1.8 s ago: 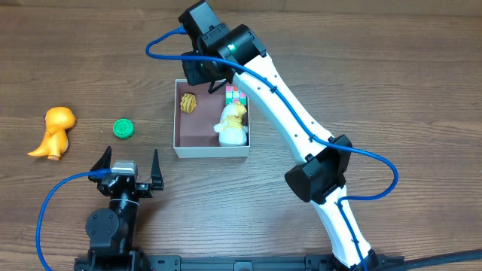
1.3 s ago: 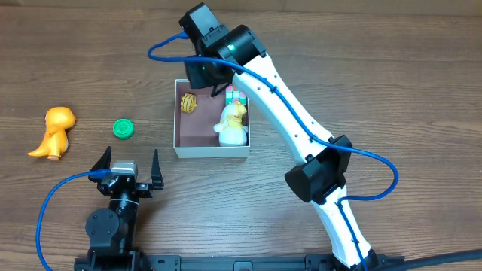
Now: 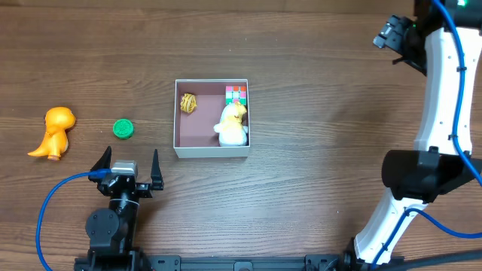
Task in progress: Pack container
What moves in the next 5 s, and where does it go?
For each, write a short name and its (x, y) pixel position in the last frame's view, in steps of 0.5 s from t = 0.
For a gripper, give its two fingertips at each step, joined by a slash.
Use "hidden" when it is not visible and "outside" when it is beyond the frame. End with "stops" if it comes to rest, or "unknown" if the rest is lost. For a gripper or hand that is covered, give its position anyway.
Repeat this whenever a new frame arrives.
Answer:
robot's left gripper: (111, 148)/(154, 151) (111, 148)/(154, 151) (103, 140)/(149, 143) (81, 131)/(132, 131) (56, 119)/(111, 118) (36, 125)/(84, 118) (25, 142)/(68, 131) (33, 137)/(73, 128) (45, 142)/(81, 136) (45, 139)/(81, 133) (56, 138)/(72, 135)
robot's right gripper: (387, 46)/(424, 68) (388, 70)/(421, 90) stops

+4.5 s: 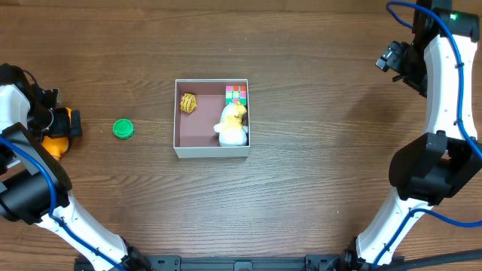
orange toy dinosaur: (54, 134) (59, 128) (76, 108) (110, 66) (194, 80) (209, 91) (210, 101) (211, 110) (201, 125) stops
robot's left gripper: (45, 139)/(81, 133) (56, 138)/(72, 135) (58, 102)/(69, 99) (115, 71)/(124, 70) (188, 82)/(201, 81) (203, 93)/(219, 92) (203, 110)/(217, 109) (204, 111)/(220, 109) (193, 117)/(229, 113) (194, 103)/(232, 102) (165, 80)/(207, 81)

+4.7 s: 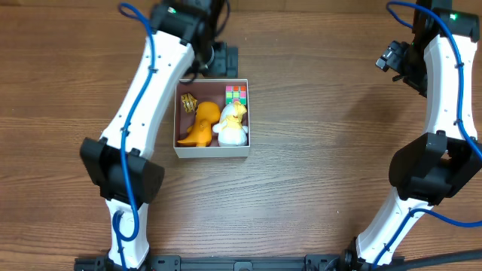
robot's left gripper: (190, 72)/(230, 71) (135, 79)/(177, 75) (103, 122)/(143, 113) (94, 123)/(132, 117) (95, 124)/(132, 119) (103, 128)/(139, 123) (108, 132)/(143, 127) (108, 132)/(143, 126) (110, 134)/(144, 128) (110, 134)/(143, 129) (117, 133)/(134, 130)

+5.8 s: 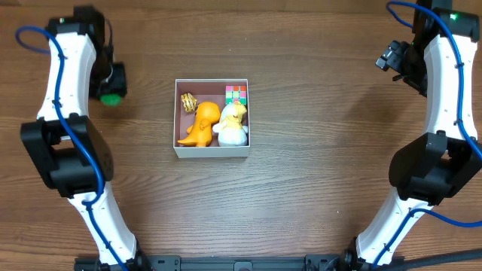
green ridged round toy: (111, 95) (146, 95) (181, 95) (215, 95) stops
robot's left gripper: (105, 99)/(123, 97) (175, 67)/(194, 71) (210, 58)/(233, 66) (205, 63)/(233, 73) (196, 58)/(234, 69) (139, 36)/(191, 45) (145, 54)/(198, 61) (132, 123)/(187, 128) (105, 144)/(163, 146) (106, 143)/(164, 146) (111, 134)/(168, 142)

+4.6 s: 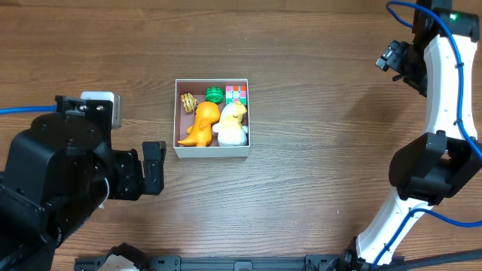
robot's left gripper: (106, 143)/(164, 146) (111, 126)/(167, 136) (102, 147)/(154, 156) (104, 152)/(152, 157) (115, 154)/(160, 164) (118, 157)/(160, 166) (125, 154)/(165, 164) (126, 154)/(166, 164) stops

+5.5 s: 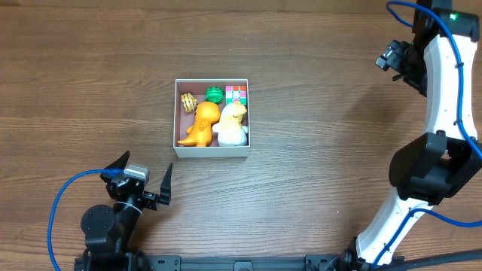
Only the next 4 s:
robot's right gripper: (387, 69)/(421, 90) (387, 25)/(420, 47) outside outside outside (412, 47)/(475, 52) (368, 120)/(424, 112) (361, 141)/(413, 134) (360, 146)/(411, 140)

